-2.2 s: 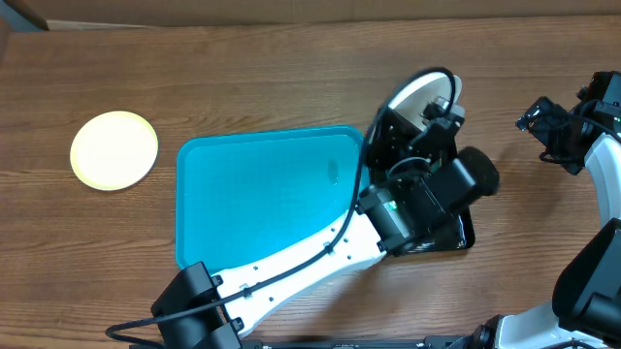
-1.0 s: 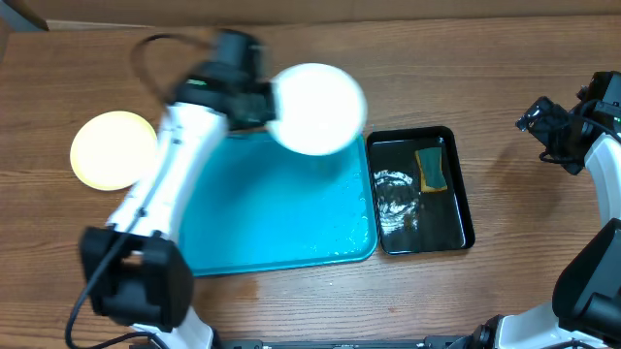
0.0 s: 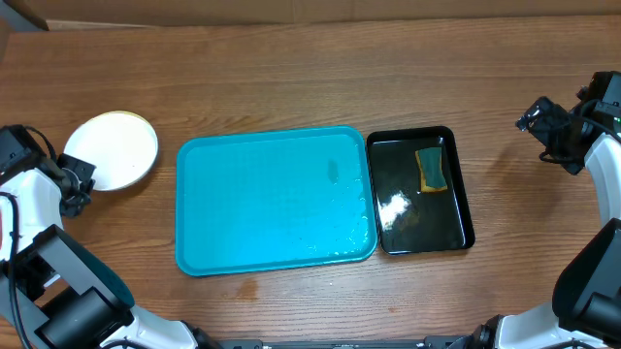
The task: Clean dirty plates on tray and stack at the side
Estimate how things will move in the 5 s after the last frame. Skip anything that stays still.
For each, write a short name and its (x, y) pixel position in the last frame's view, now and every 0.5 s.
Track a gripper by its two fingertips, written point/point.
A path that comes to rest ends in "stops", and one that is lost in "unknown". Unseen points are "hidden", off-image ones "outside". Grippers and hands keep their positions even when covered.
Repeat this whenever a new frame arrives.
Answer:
robot's left gripper: (86, 185)/(86, 185) (72, 200)/(90, 160) (154, 156)/(174, 124) (245, 154)/(279, 139) (274, 165)/(312, 155) stops
robot's right gripper: (523, 120)/(559, 151) (523, 120)/(559, 151) (523, 120)/(559, 150) (523, 120)/(559, 151) (523, 120)/(559, 151) (523, 120)/(559, 150) (487, 108)/(527, 132) (431, 91)/(481, 99) (493, 144)/(554, 148) (528, 190)/(600, 179) (482, 189)/(541, 180)

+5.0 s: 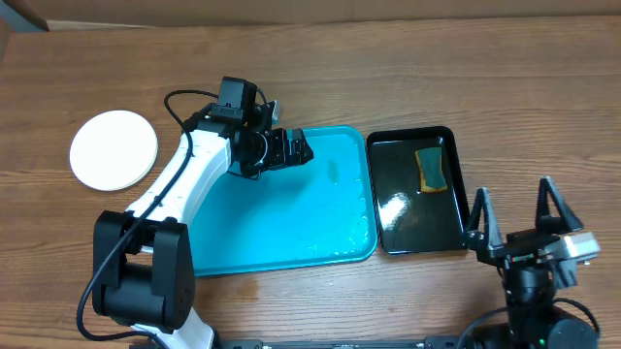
robot's left gripper: (274, 165)/(311, 155) (274, 165)/(311, 155) (274, 165)/(311, 155) (274, 165)/(311, 155) (274, 165)/(311, 155) (254, 142)/(297, 135) (144, 156)/(206, 144) (132, 195)/(188, 186) (162, 191)/(213, 192) (178, 204)/(228, 204) (174, 204)/(226, 205)
robot's right gripper: (482, 189)/(541, 180) (459, 191)/(511, 185) (456, 196)/(505, 195) stops

